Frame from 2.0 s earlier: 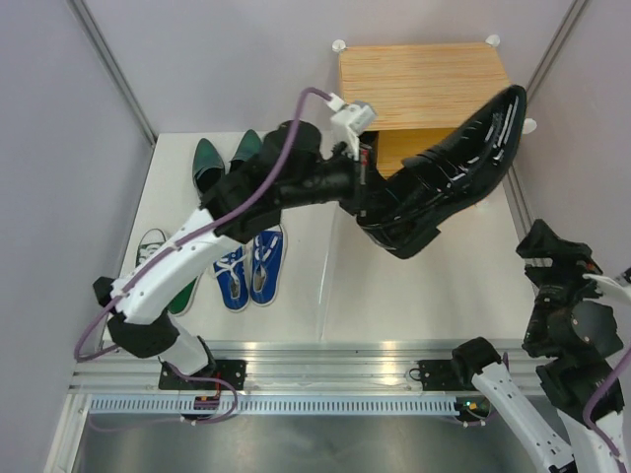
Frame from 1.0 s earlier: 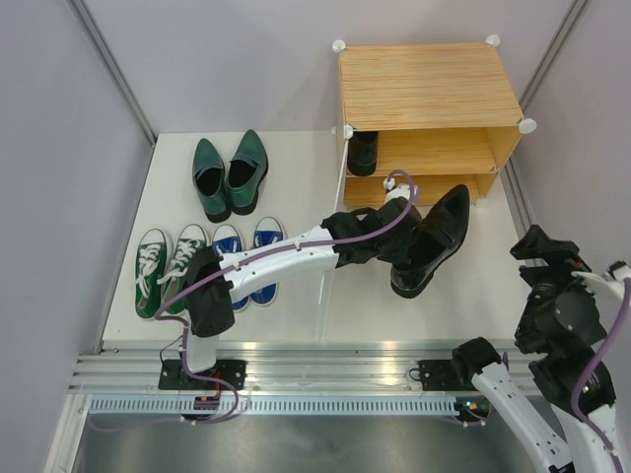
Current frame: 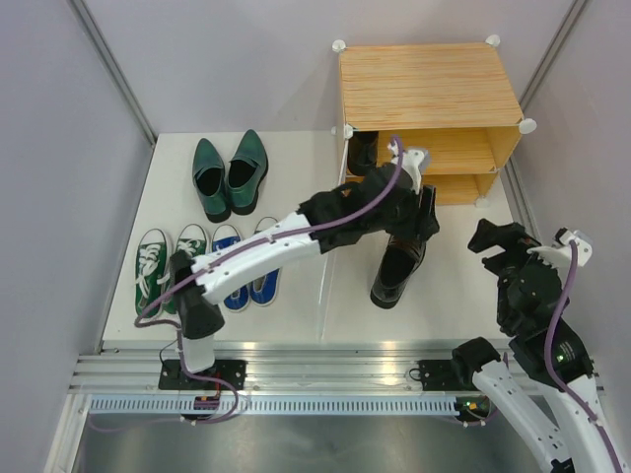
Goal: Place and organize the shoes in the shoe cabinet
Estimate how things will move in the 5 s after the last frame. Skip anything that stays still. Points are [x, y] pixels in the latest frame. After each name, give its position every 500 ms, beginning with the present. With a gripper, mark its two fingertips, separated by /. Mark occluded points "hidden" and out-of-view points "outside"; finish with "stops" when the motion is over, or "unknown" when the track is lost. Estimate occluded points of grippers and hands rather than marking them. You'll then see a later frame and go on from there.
black glossy loafer: [398, 258] [398, 258] [398, 258] [396, 255] [399, 241] [409, 216] [421, 195] [419, 161] [410, 153] stops
robot's left gripper: [415, 220]/[437, 227] [242, 166]/[283, 179] [213, 218]/[255, 226] [216, 217]/[258, 226] [220, 218]/[262, 229] [221, 219]/[263, 230] [222, 219]/[263, 231] [224, 220]/[265, 232] [232, 221]/[273, 234] stops
robot's right gripper: [481, 219]/[511, 238] [403, 261]/[435, 268] [393, 278]/[421, 286] [409, 271]/[409, 271] [419, 247]/[419, 247] [432, 223]/[432, 223] [443, 203]/[443, 203] [439, 166]/[439, 166] [428, 157]/[428, 157] [428, 142]/[439, 149] [428, 141]/[443, 152]

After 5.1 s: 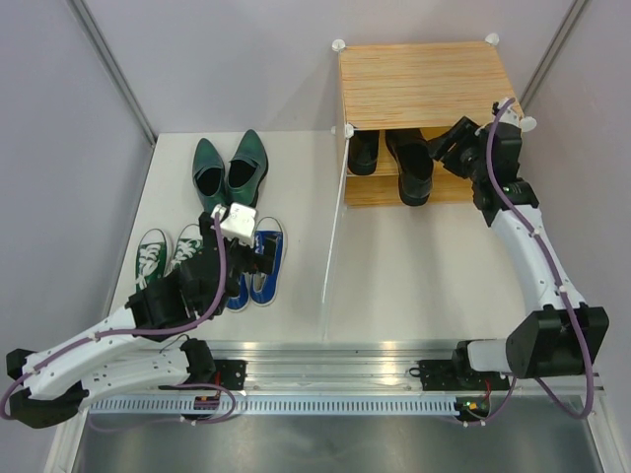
black glossy loafer: [410, 154] [410, 154] [410, 154] [409, 151] [408, 144] [406, 139] [405, 137] [403, 135] stops
robot's right gripper: [430, 143]/[446, 154] [415, 198]/[442, 206] [405, 199]/[434, 205] [401, 193]/[425, 196] [407, 184]/[432, 188] [405, 168]/[429, 172] [403, 164]/[427, 169] [397, 166]/[421, 171] [394, 162]/[422, 167] [397, 156]/[423, 160] [397, 152]/[420, 155]

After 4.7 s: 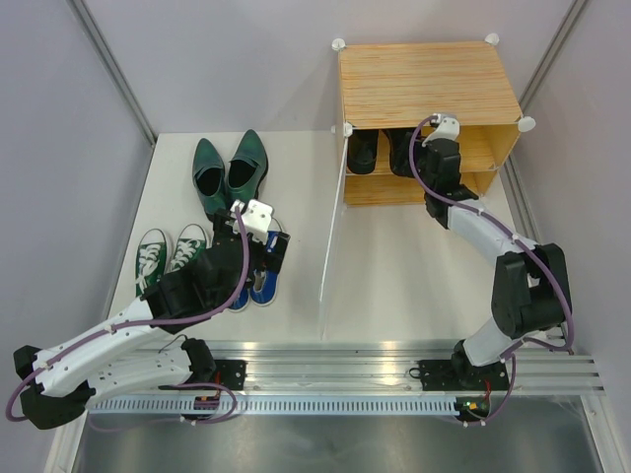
robot's left gripper: [243, 222]/[281, 237] [243, 222]/[282, 237] [245, 222]/[283, 238] [247, 223]/[284, 239] [247, 223]/[285, 239] [247, 223]/[285, 239] [246, 223]/[284, 238] [243, 222]/[281, 237] [234, 221]/[271, 233] [203, 220]/[241, 218] [213, 267]/[243, 256]
robot's right gripper: [397, 152]/[421, 156] [397, 150]/[419, 153] [394, 148]/[415, 151] [393, 146]/[414, 151] [392, 146]/[412, 150] [389, 146]/[410, 150] [381, 146]/[409, 151] [382, 150]/[413, 154] [394, 183]/[423, 188] [398, 216]/[425, 218] [389, 232]/[415, 233]

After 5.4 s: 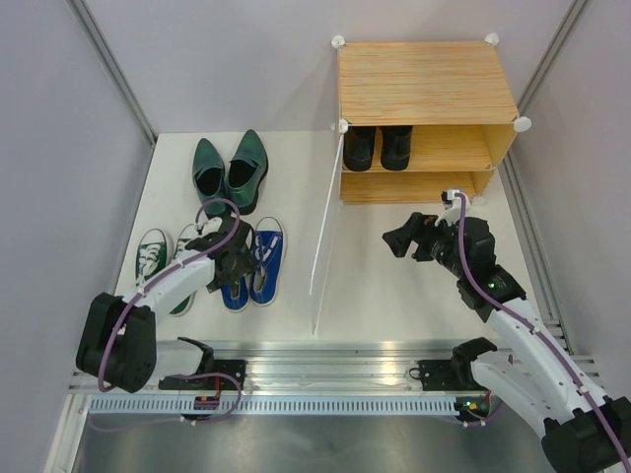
blue sneaker with loose laces: [231, 268] [222, 227] [214, 185] [208, 144] [377, 181] [402, 240] [394, 256] stops
robot's left gripper: [219, 285]/[246, 272] [237, 275]/[237, 275] [235, 256]/[235, 256] [222, 163]/[222, 163] [380, 187]/[380, 187] [430, 269]/[430, 269] [388, 249]/[405, 254] [392, 253]/[419, 265] [333, 174]/[373, 197] [235, 215]/[274, 224] [235, 215]/[274, 224]
robot's right gripper: [384, 235]/[410, 235] [385, 234]/[411, 234] [386, 234]/[411, 234] [388, 232]/[414, 233] [443, 203]/[474, 215] [519, 214]/[546, 242] [477, 215]/[507, 236] [465, 219]/[495, 240] [422, 226]/[453, 236] [388, 261]/[414, 264] [395, 265]/[398, 266]

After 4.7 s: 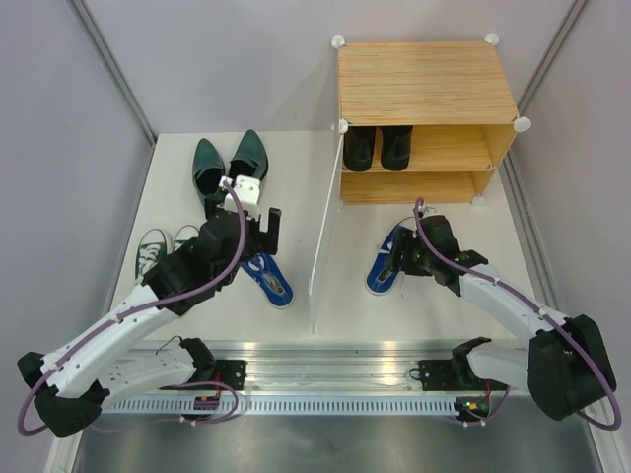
blue sneaker with loose laces: [393, 256] [392, 250] [396, 249] [394, 253] [394, 254] [394, 254] [405, 244] [416, 234] [428, 208] [437, 183] [438, 154]
robot's right gripper: [386, 263]/[406, 265] [401, 256]/[401, 256] [397, 248]/[418, 246] [386, 267]/[418, 268] [379, 274]/[411, 275] [382, 273]/[409, 274] [385, 273]/[409, 275] [398, 253]/[422, 258] [410, 228]/[435, 233] [420, 200]/[445, 207] [427, 171]/[451, 177]

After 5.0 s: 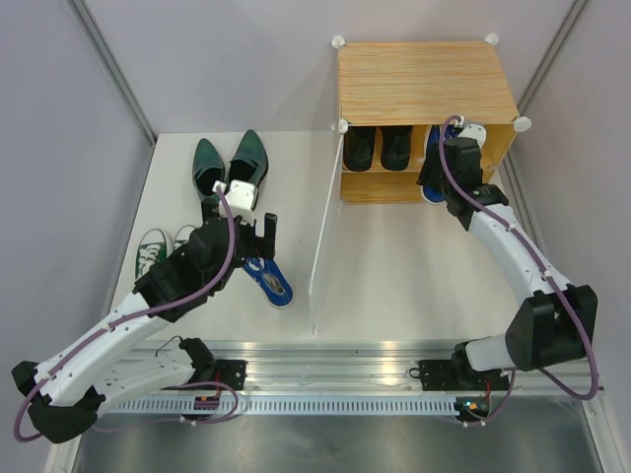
blue sneaker with loose laces: [439, 155] [434, 146] [433, 138] [431, 137] [431, 137] [431, 138] [431, 138] [430, 137] [430, 125] stops
robot's right gripper: [426, 172]/[450, 178] [422, 165]/[445, 168] [422, 156]/[445, 160] [421, 151]/[450, 155] [421, 155]/[451, 159] [425, 154]/[453, 159] [434, 176]/[440, 177] [429, 186]/[432, 187] [432, 172]/[434, 173] [428, 176]/[438, 179] [430, 178]/[437, 180]

